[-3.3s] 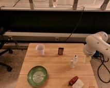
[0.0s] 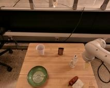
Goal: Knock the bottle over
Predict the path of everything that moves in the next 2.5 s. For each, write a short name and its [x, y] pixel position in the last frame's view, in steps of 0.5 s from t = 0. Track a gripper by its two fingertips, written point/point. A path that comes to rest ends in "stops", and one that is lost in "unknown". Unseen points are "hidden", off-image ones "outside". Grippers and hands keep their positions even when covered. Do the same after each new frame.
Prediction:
clear plastic bottle: [74, 62] [74, 62] [74, 62] [74, 62] [73, 62] [66, 64]
robot's right gripper: [85, 69]/[81, 56] [83, 68]/[80, 58] [82, 66]/[80, 60] [81, 62]/[81, 61] [78, 62]/[78, 61] [73, 63]/[73, 63]

